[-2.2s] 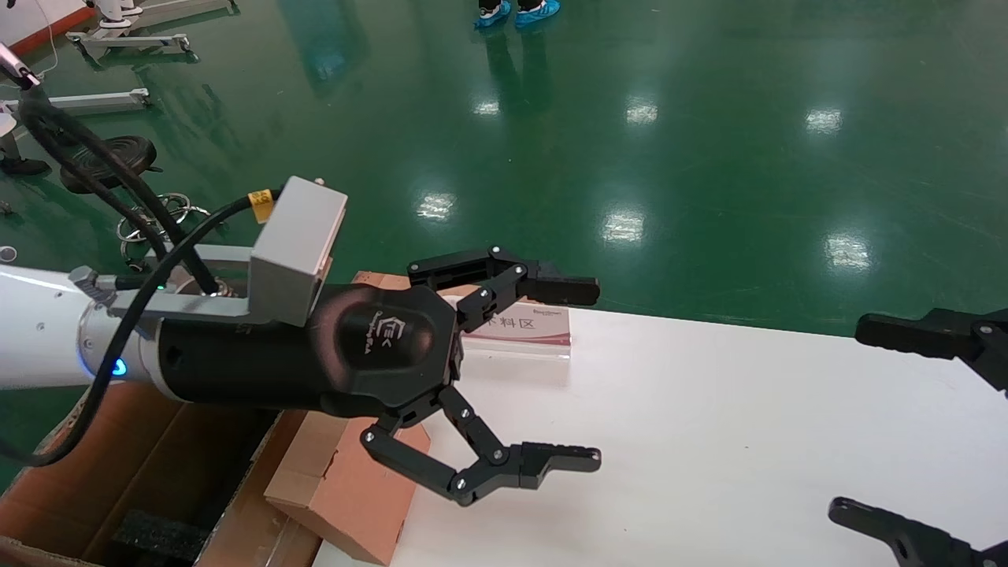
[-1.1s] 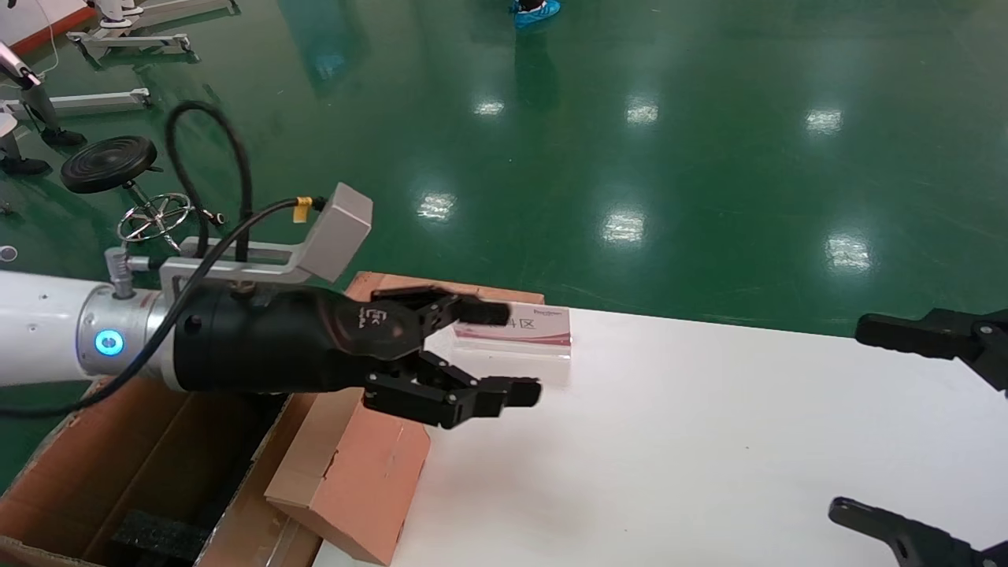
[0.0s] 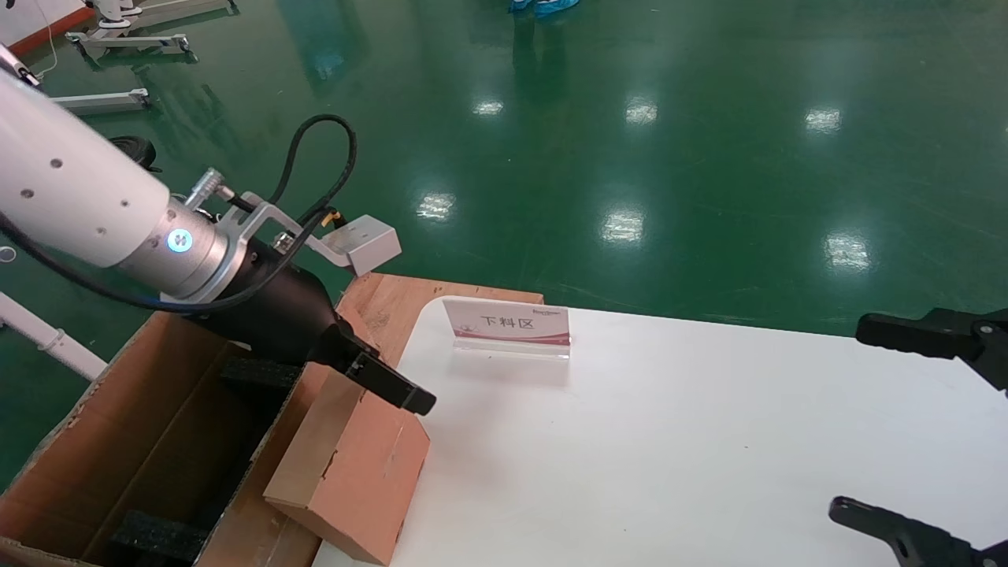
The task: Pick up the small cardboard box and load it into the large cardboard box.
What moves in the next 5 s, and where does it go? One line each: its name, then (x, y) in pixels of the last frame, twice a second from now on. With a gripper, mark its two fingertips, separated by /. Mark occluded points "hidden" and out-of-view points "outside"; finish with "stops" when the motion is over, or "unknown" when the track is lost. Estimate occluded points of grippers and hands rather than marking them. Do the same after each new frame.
small cardboard box: (350, 457) (350, 457) (350, 457) (350, 457) (350, 457) (350, 457) (350, 457) (347, 457) (334, 449) (332, 217) (194, 95)
robot's left gripper: (430, 406)/(392, 364) (376, 413)/(332, 370) (368, 414)/(321, 374) (372, 429)/(326, 392) (363, 450)/(316, 414) (358, 458)/(311, 422) (358, 457)/(312, 422) (354, 454)/(320, 427) (349, 426)/(333, 414) (338, 231)/(329, 223) (214, 129)/(205, 121)
robot's right gripper: (840, 517)/(858, 326) (840, 517)/(858, 326) (840, 517)/(858, 326) (840, 517)/(858, 326) (840, 517)/(858, 326) (841, 516)/(859, 326) (836, 509)/(854, 329) (817, 473)/(832, 348) (805, 428)/(812, 378) (805, 407)/(806, 396) (805, 406)/(806, 397)

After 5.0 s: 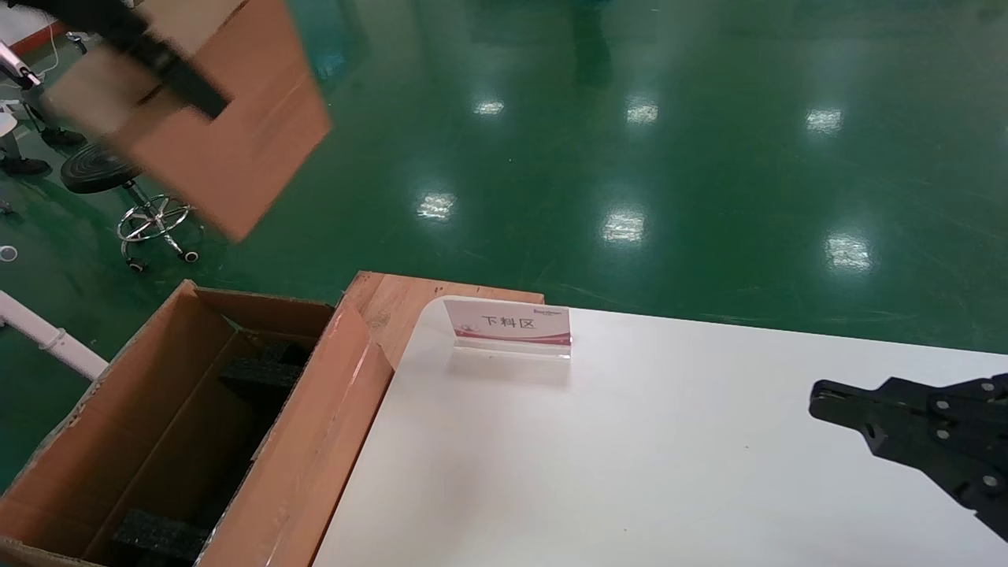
small cardboard box: (194, 95) (113, 255) (98, 291) (121, 364) (111, 424) (98, 457) (109, 404) (128, 396) (122, 408) (112, 414) (97, 400)
robot's left gripper: (214, 129)/(205, 121) (119, 255)/(109, 248) (108, 288)/(98, 282) (133, 356)/(124, 352) (130, 456)/(123, 452) (86, 451)/(78, 447) (110, 401)/(102, 397) (136, 404)/(130, 400) (135, 417)/(128, 413) (105, 414)/(98, 410) (87, 393)/(79, 389)
robot's right gripper: (805, 406)/(806, 397) (805, 408)/(806, 396) (805, 430)/(812, 377) (819, 478)/(834, 345) (836, 509)/(854, 329) stops

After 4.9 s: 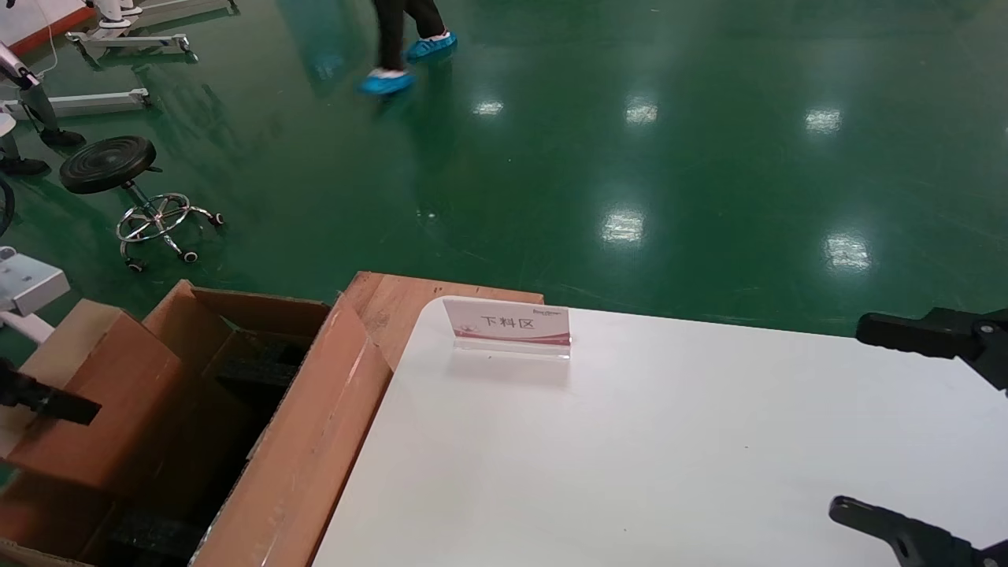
small cardboard box: (96, 402) (102, 394) (109, 405) (107, 422) (105, 432) (104, 439) (152, 448) (225, 459) stops
robot's left gripper: (88, 397)/(81, 393) (92, 389)/(84, 386) (95, 404)/(87, 400) (93, 418)/(86, 415) (89, 433)/(81, 430) (89, 438)/(77, 433) (96, 440)/(65, 428) (113, 416)/(61, 392) (188, 294)/(140, 251) (251, 275)/(212, 227) (363, 324)/(340, 270)

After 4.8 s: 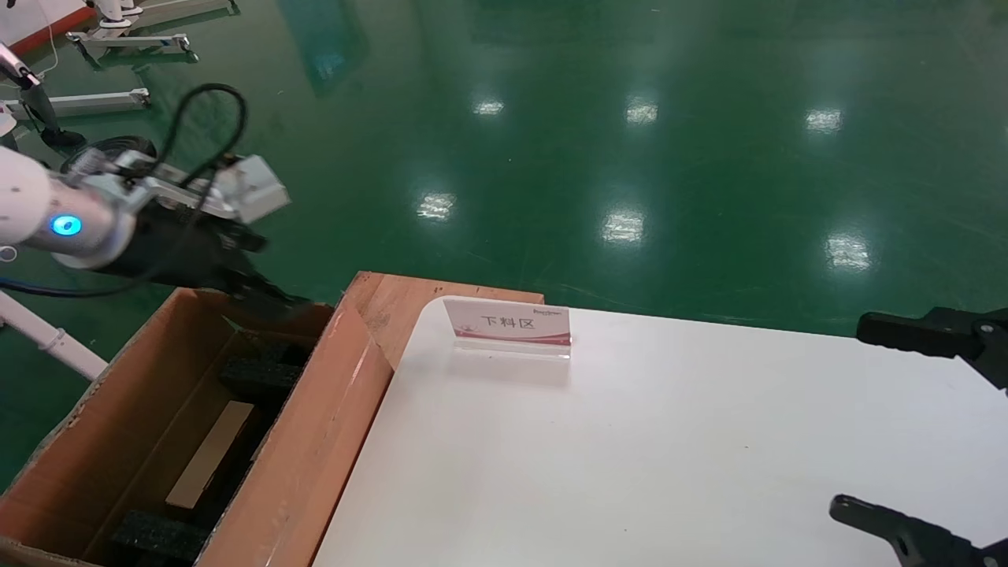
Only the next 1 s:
robot's left gripper: (314, 301)/(285, 250) (433, 361)/(417, 301) (537, 424)/(531, 342)

